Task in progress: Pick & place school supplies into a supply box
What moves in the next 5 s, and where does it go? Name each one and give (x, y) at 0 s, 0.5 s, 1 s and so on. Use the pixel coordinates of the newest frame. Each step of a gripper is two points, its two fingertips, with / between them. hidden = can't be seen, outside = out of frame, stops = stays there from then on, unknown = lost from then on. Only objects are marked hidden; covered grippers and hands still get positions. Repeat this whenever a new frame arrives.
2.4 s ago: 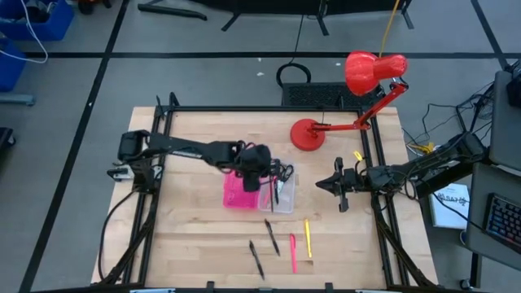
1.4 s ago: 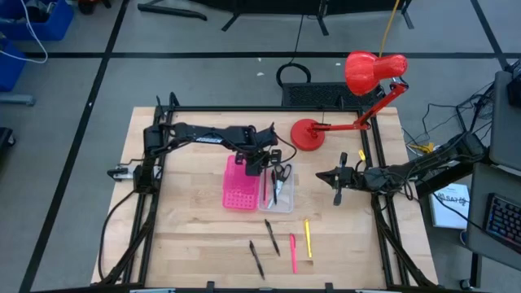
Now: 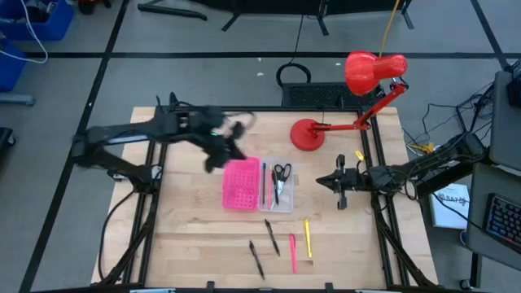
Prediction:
robot's left gripper: (246, 158)/(246, 158) (222, 176)/(222, 176) (216, 172)/(216, 172) (205, 176)/(205, 176) (208, 169)/(208, 170) stops
robot's right gripper: (316, 179)/(316, 179) (316, 181)/(316, 181) (316, 180)/(316, 180) (316, 179)/(316, 179) (315, 179)/(315, 179) (308, 182)/(308, 182) (296, 232)/(296, 232) (302, 246)/(304, 245) (309, 246)/(320, 243) (306, 242)/(315, 239) (312, 242)/(317, 241)

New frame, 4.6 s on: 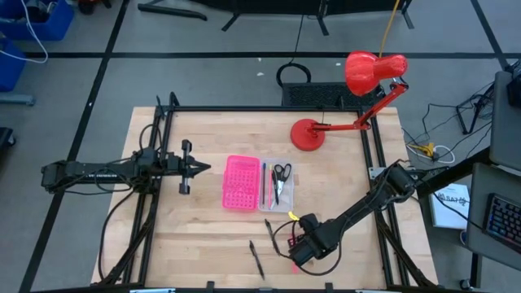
yellow pen: hidden hidden (307, 235) (289, 208) (278, 192) (272, 184) (267, 185) stops
robot's right gripper: (306, 242)/(315, 239) (314, 242)/(316, 241) (308, 240)/(309, 240) (289, 219)/(290, 219) (273, 190)/(274, 190) (269, 190)/(270, 190) (267, 185)/(272, 185) (304, 169)/(305, 169) (303, 186)/(303, 186) (313, 175)/(313, 175) (325, 172)/(325, 172)

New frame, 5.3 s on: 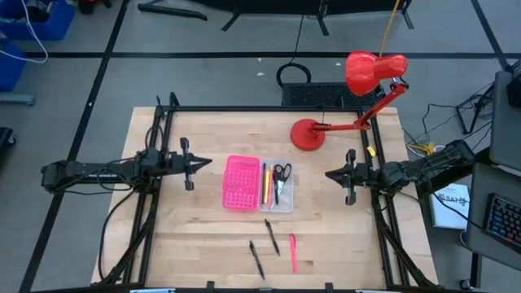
black pen: (256, 260) (256, 260) (256, 260) (256, 260) (256, 260) (256, 260) (257, 259) (259, 258) hidden (270, 238) hidden
robot's left gripper: (212, 161)/(212, 161) (215, 163)/(215, 164) (241, 207)/(240, 208) (257, 256)/(257, 257) (260, 266)/(253, 272) (263, 262)/(255, 268) (262, 259)/(255, 265) (253, 257)/(251, 258) (243, 247)/(242, 248) (258, 223)/(256, 223) (273, 202)/(271, 202)

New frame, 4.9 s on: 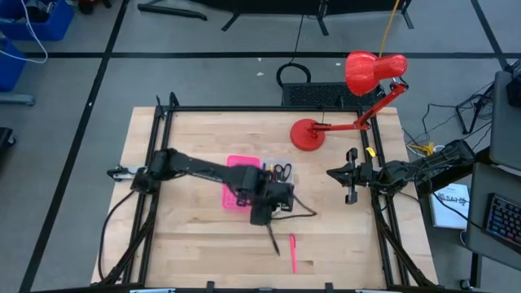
robot's left gripper: (271, 206)/(269, 206) (274, 188)/(272, 188) (267, 186)/(266, 186) (269, 186)/(265, 186) (263, 180)/(258, 180) (221, 159)/(221, 160) (205, 155)/(205, 155) (204, 157)/(204, 158) (202, 149)/(202, 149) stops
robot's right gripper: (326, 173)/(326, 173) (326, 173)/(326, 173) (326, 173)/(326, 173) (326, 173)/(326, 173) (326, 173)/(326, 173) (326, 173)/(326, 173) (325, 174)/(325, 174) (324, 168)/(324, 168) (295, 208)/(295, 208) (291, 241)/(291, 241) (288, 256)/(299, 253)

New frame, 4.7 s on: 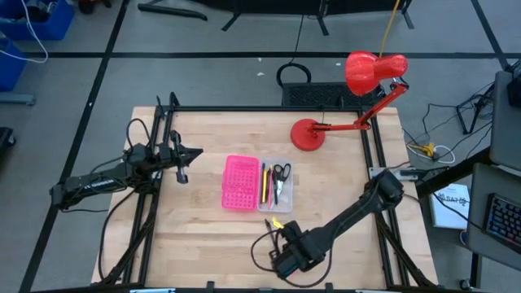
pink pen: hidden hidden hidden hidden (291, 249) (283, 227) (274, 206) (275, 192) (275, 183) stops
robot's right gripper: (293, 250)/(295, 249) (289, 255)/(301, 252) (301, 261)/(310, 259) (308, 254)/(310, 253) (300, 249)/(301, 248) (295, 245)/(296, 244) (277, 217)/(277, 216) (276, 191)/(277, 191) (277, 193)/(278, 192) (276, 195)/(280, 194) (284, 169)/(287, 166)

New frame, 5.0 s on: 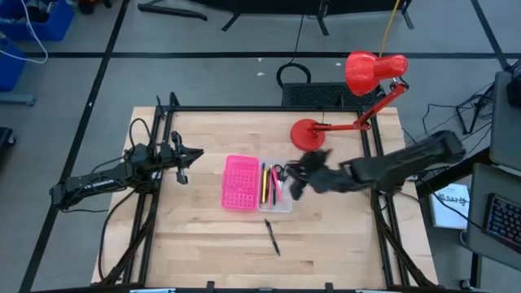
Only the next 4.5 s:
robot's left gripper: (203, 150)/(204, 153) (203, 150)/(204, 153) (204, 160)/(204, 162) (206, 155)/(206, 157) (216, 172)/(216, 173) (256, 214)/(255, 216) (274, 256)/(263, 262) (280, 241)/(269, 248) (275, 236)/(267, 242) (265, 241)/(263, 242)
robot's right gripper: (284, 169)/(287, 166) (307, 171)/(307, 171) (323, 175)/(323, 175) (333, 172)/(333, 172) (330, 172)/(330, 172) (328, 171)/(328, 171) (328, 174)/(328, 174) (328, 178)/(328, 178) stops

